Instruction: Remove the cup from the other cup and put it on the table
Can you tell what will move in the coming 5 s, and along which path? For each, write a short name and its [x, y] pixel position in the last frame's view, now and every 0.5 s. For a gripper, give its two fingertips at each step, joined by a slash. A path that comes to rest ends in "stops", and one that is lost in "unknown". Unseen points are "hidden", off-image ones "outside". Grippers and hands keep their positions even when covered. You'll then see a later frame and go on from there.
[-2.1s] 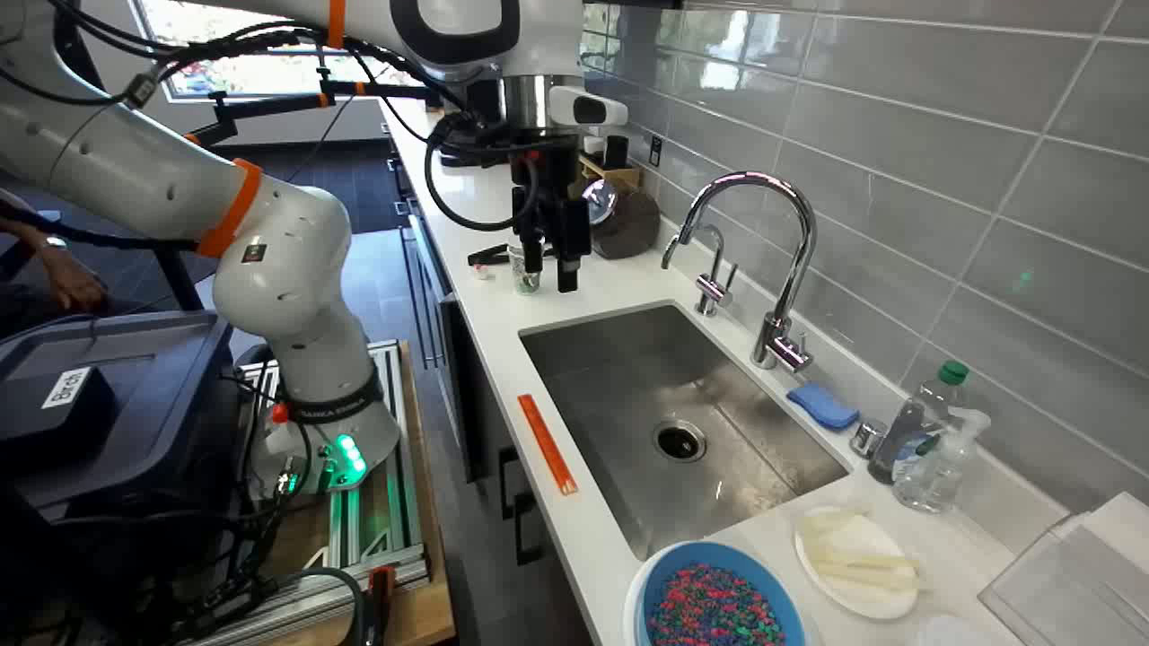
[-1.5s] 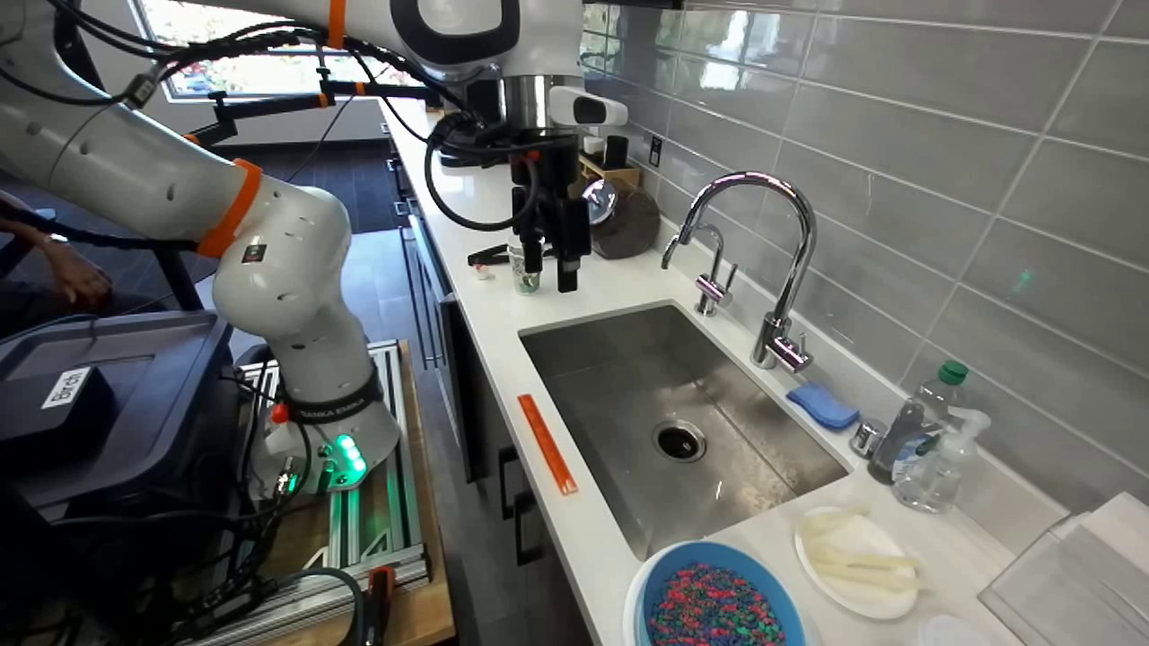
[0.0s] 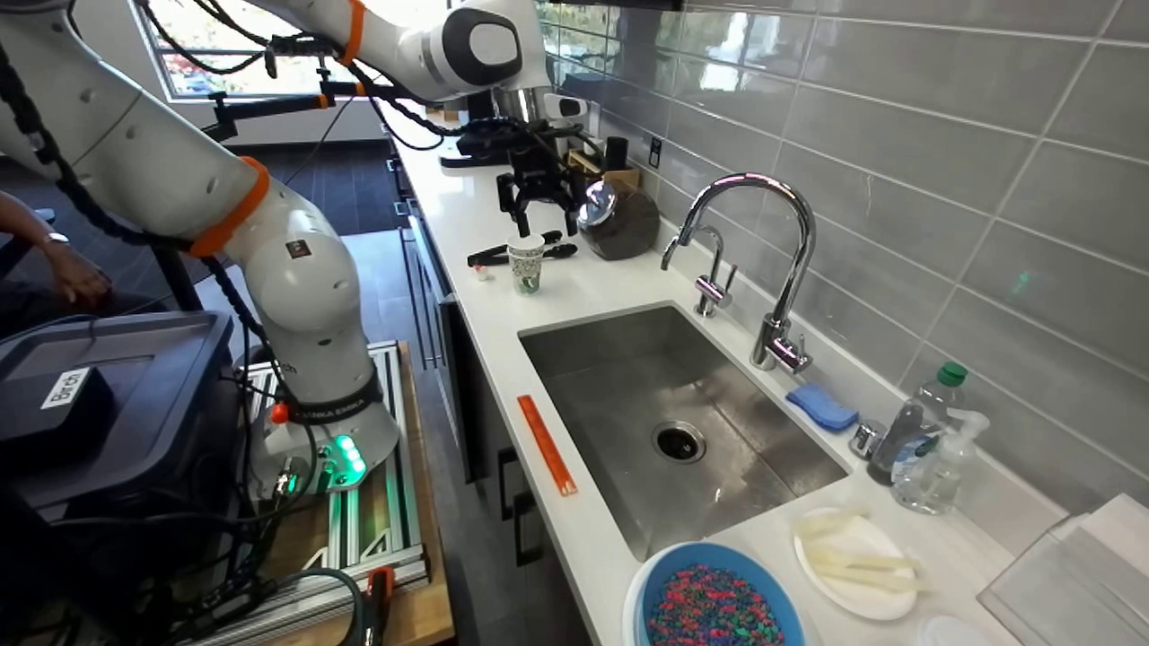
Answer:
gripper: [573, 235]/[529, 237] [567, 222]/[522, 227] [557, 202]/[515, 209] [546, 216]/[506, 217] [545, 219]/[506, 217] [543, 219]/[506, 217] [543, 224]/[509, 219] [551, 229]/[517, 225] stops

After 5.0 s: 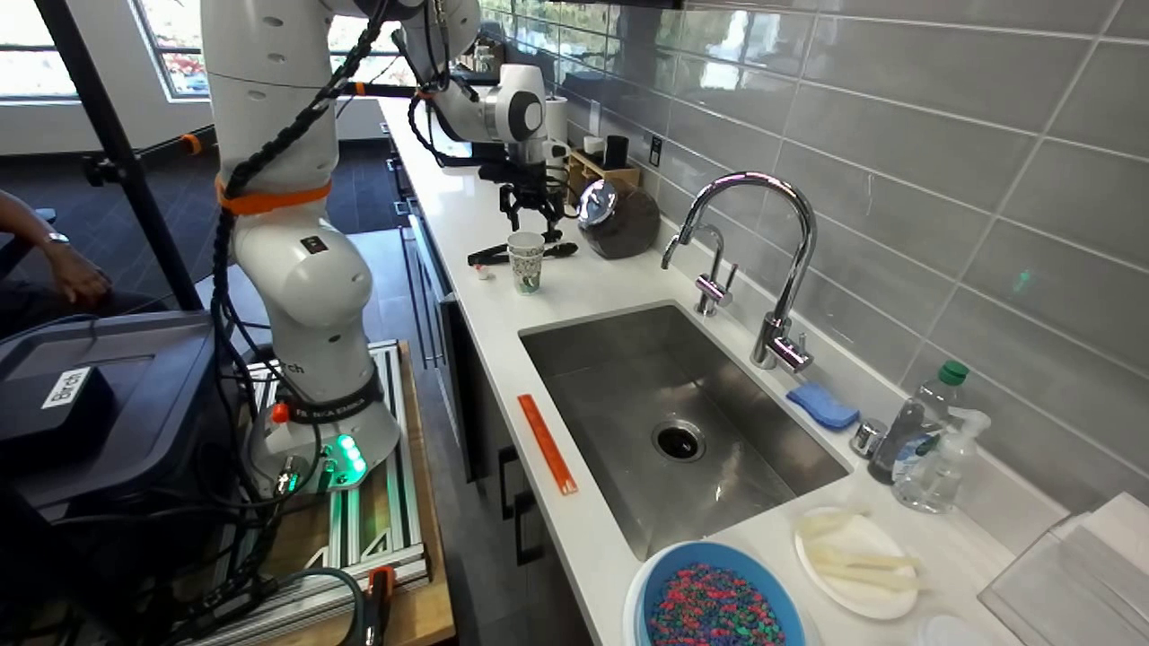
patterned paper cup: [526, 262] [526, 262] [526, 262] [526, 262] [526, 262] [527, 262] [530, 258] [533, 251] [533, 240] [535, 222] [545, 196]
gripper: [551, 236]/[518, 231] [549, 240]/[516, 234] [548, 242]/[518, 236] [552, 241]/[520, 235] [559, 245]/[529, 240] [551, 248]/[539, 246] [547, 242]/[546, 241] [547, 232]/[547, 232] [549, 224]/[548, 223] [549, 204]/[548, 203] [557, 171]/[556, 171]

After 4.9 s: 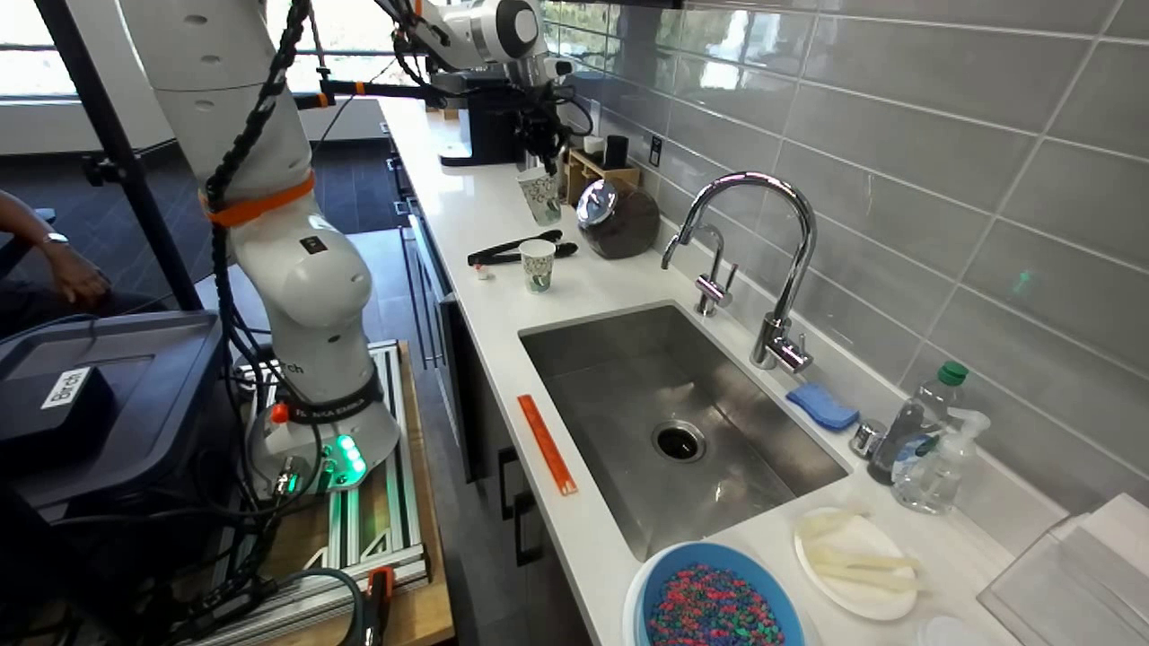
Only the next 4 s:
patterned paper cup: [540, 196] [572, 201] [579, 220] [574, 238] [571, 250] [578, 258] [590, 260] stops
gripper: [554, 175]/[553, 175] [586, 177]/[585, 177] [596, 202]/[595, 202] [592, 222]/[591, 222] [585, 235]/[584, 235] [588, 239]/[584, 238] [604, 225]/[582, 221] [609, 197]/[578, 191] [581, 187]/[552, 181]

